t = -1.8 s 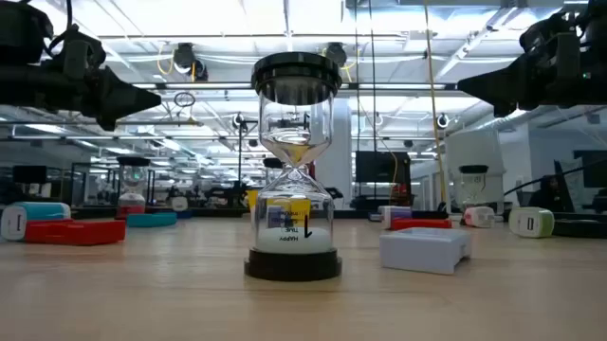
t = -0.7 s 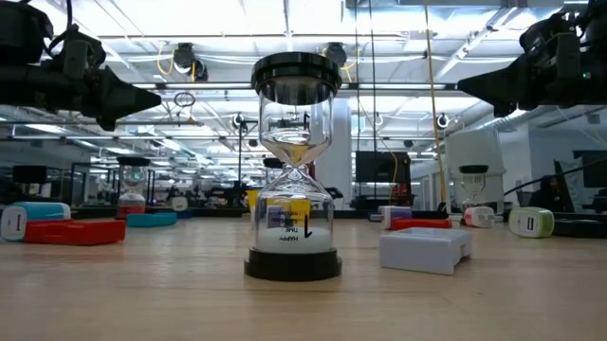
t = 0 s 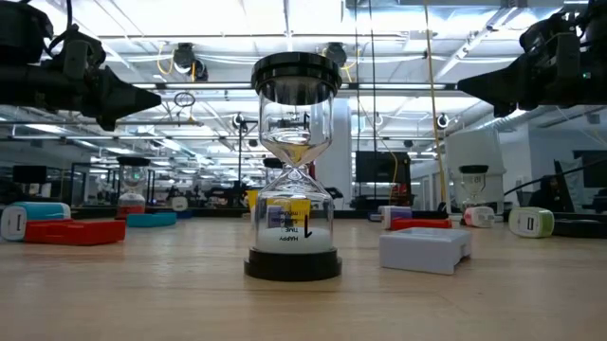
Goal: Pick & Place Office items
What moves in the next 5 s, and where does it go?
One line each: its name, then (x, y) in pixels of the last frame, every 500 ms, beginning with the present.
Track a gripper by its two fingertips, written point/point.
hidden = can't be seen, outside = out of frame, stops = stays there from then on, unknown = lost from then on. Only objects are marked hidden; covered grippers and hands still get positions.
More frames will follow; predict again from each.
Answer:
robot's left gripper: (161, 102)/(161, 100) (161, 102)/(161, 100) (161, 102)/(161, 100) (161, 102)/(161, 100) (161, 102)/(161, 100) (161, 102)/(161, 100) (161, 100)/(161, 99) (161, 74)/(161, 72) (176, 92)/(176, 91) (226, 103)/(226, 96) (266, 128)/(272, 116)
robot's right gripper: (462, 102)/(461, 102) (462, 102)/(461, 102) (461, 77)/(461, 77) (447, 62)/(447, 62) (437, 56)/(437, 56) (430, 67)/(430, 67) (419, 61)/(419, 61) (410, 73)/(410, 73) (403, 89)/(403, 89) (397, 82)/(397, 82) (397, 86)/(397, 86)

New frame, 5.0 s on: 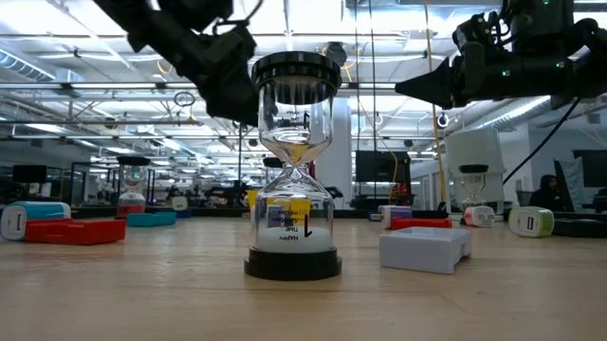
robot's left gripper: (266, 128)/(272, 116) (275, 161)/(287, 157) (280, 174)/(292, 174) (281, 178)/(288, 177) (268, 133)/(279, 130) (268, 134)/(279, 131) (271, 164)/(283, 165) (267, 172)/(279, 173) (267, 177)/(280, 179) (263, 178)/(281, 181) (265, 164)/(282, 166)

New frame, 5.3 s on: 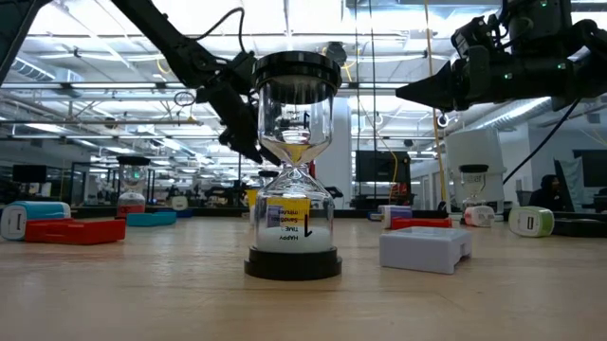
robot's left gripper: (264, 159)/(280, 162) (254, 96)/(262, 94) (257, 92)/(257, 92) (230, 91)/(230, 90) (201, 96)/(201, 95) (197, 98)/(197, 98) (197, 99)/(197, 98) (197, 100)/(197, 99) stops
robot's right gripper: (397, 90)/(397, 91) (397, 90)/(397, 90) (397, 87)/(397, 87) (397, 85)/(397, 85) (397, 81)/(397, 81) (390, 81)/(390, 83) (387, 102)/(389, 105) (410, 118)/(410, 118) (389, 142)/(389, 142) (394, 162)/(395, 160) (404, 187)/(405, 184)

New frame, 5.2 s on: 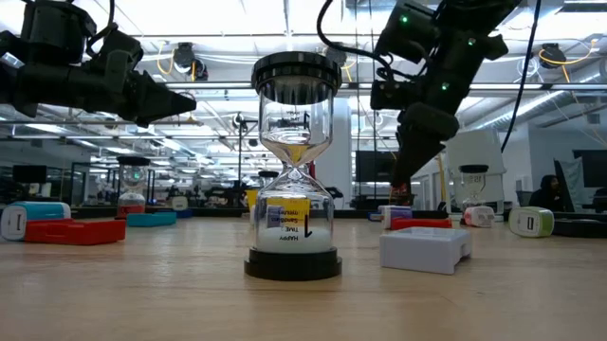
flat red plastic block: (421, 224) (421, 224) (421, 224) (421, 224) (421, 224) (438, 204) (518, 153) (599, 116) hidden hidden hidden
robot's right gripper: (397, 184)/(398, 182) (409, 191)/(413, 191) (415, 201)/(423, 199) (420, 229)/(426, 224) (425, 228)/(428, 225) (429, 213)/(431, 213) (513, 142)/(510, 155) outside outside outside outside

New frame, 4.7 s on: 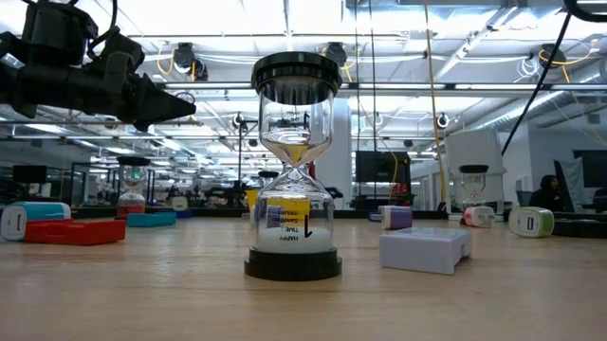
robot's left gripper: (196, 108)/(196, 107) (196, 108)/(196, 107) (197, 100)/(197, 98) (197, 103)/(197, 102) (196, 101)/(196, 99) (200, 104)/(200, 103) (158, 107)/(157, 105) (142, 90)/(141, 87) (138, 95)/(135, 90) (91, 145)/(96, 132) (43, 212)/(54, 212)
robot's right gripper: outside outside outside outside (389, 43)/(389, 43) (385, 77)/(385, 77) stops

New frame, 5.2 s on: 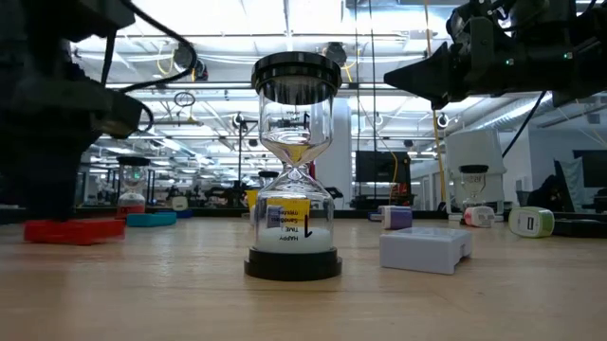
notched red plastic block: (73, 231) (49, 231) stops
robot's left gripper: (40, 225)/(51, 222) (2, 196)/outside outside outside outside outside outside outside outside outside outside

